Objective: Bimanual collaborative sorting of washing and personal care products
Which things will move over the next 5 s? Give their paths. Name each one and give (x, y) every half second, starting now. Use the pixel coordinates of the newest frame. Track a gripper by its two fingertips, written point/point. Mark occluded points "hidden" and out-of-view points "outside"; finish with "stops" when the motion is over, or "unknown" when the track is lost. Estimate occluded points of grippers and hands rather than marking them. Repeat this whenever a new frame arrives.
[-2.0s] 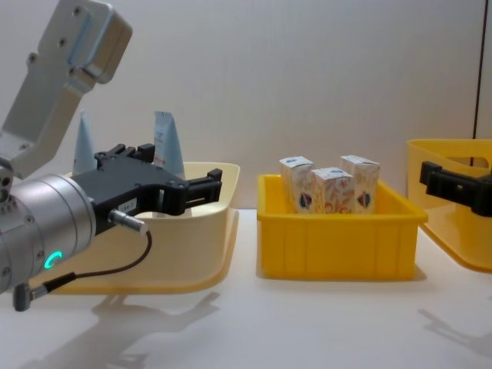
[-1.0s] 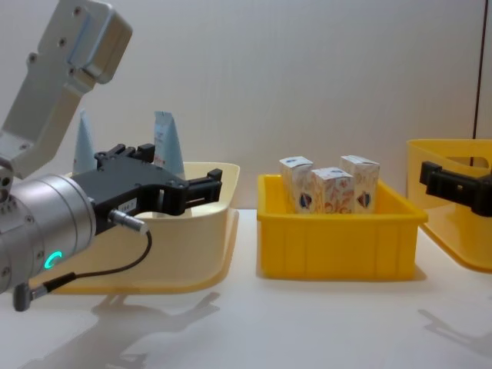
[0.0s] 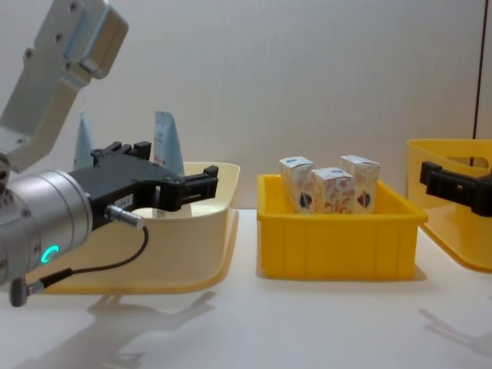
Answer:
blue and white cleanser tube: (171, 185) (171, 185) (171, 185) (173, 184) (176, 184) (187, 183) (187, 174) (191, 132) (221, 89) (280, 63) (341, 58)
left gripper: (212, 180)/(144, 152) (206, 174)/(139, 152) (212, 178)/(149, 158) (217, 184)/(156, 164) (216, 184)/(157, 165) (204, 180)/(176, 171) (201, 171)/(180, 163) (207, 130)/(186, 122) (237, 86)/(216, 80) (296, 57)/(275, 54) (356, 49)/(336, 48)

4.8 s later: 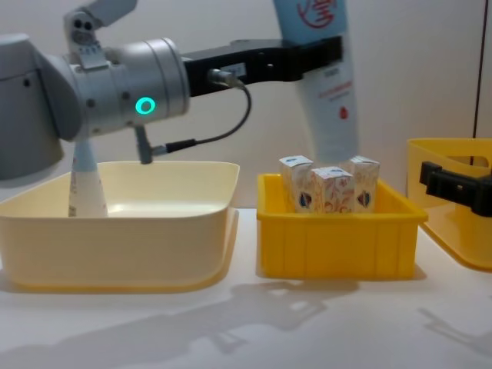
blue and white cleanser tube: (324, 57) (367, 59) (375, 59) (384, 59) (385, 59) (385, 59) (388, 60) (392, 62) hidden hidden hidden
left gripper: (338, 49)/(318, 48) (384, 48)/(363, 48) (393, 47)/(372, 47) (403, 46)/(382, 46) (405, 46)/(384, 46) (405, 46)/(384, 46) (413, 45)/(377, 46) (421, 45)/(370, 47) (425, 45)/(366, 47) stops
right gripper: (426, 174)/(490, 165) (426, 173)/(490, 164) (425, 152)/(490, 145) (424, 131)/(488, 126) (391, 119)/(458, 108) (359, 121)/(430, 108) (363, 120)/(419, 109) (367, 118)/(407, 110) outside outside outside

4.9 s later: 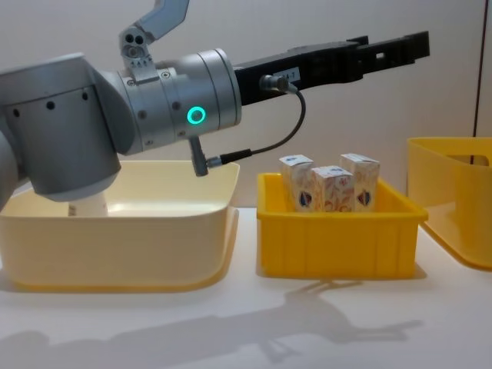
left gripper: (426, 45)/(364, 47) (426, 45)/(364, 47) (426, 45)/(364, 47) (426, 45)/(364, 47) (426, 45)/(364, 47) (426, 45)/(364, 47) (425, 46)/(363, 48) (396, 75)/(335, 73) (347, 119)/(285, 109) (293, 154)/(230, 136) (246, 175)/(180, 150)
right gripper: outside outside outside outside outside outside outside outside (469, 106)/(490, 104) (435, 158)/(490, 150) (424, 173)/(490, 164)

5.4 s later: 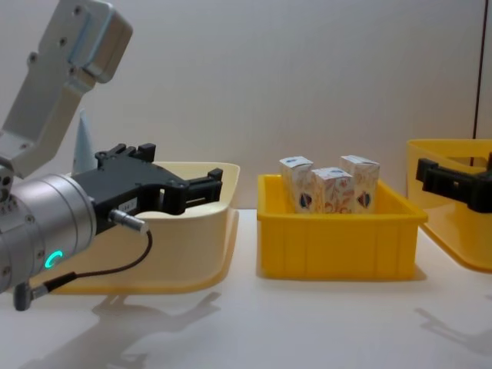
pink patterned soap box: (332, 211) (332, 211) (332, 211) (332, 211) (332, 211) (332, 211) (331, 210) (338, 193) (367, 134) (422, 68) (481, 58)
right gripper: (422, 171)/(490, 162) (404, 162)/(474, 155) (369, 161)/(434, 152) (332, 170)/(393, 159) (308, 184)/(368, 171) (303, 194)/(360, 181) (310, 194)/(354, 184) (323, 175)/(356, 169) (353, 113)/(387, 110) (412, 43)/(441, 42) (473, 14)/(490, 15)

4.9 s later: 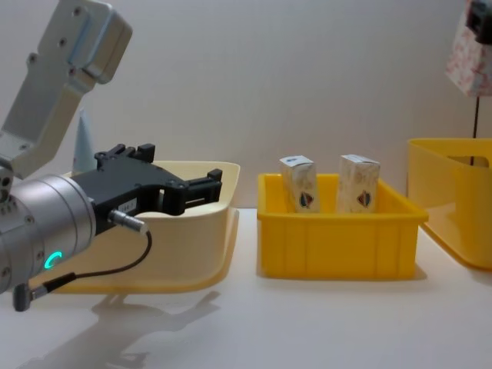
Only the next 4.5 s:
pink patterned soap box: (478, 44) (490, 117) (489, 131) (489, 178) hidden hidden hidden hidden hidden hidden
right gripper: (473, 14)/(490, 15) outside outside (482, 107)/(490, 107) (470, 111)/(490, 110) (458, 80)/(490, 80) (448, 63)/(490, 65) (441, 86)/(490, 85) (432, 137)/(490, 131) (427, 168)/(490, 160)

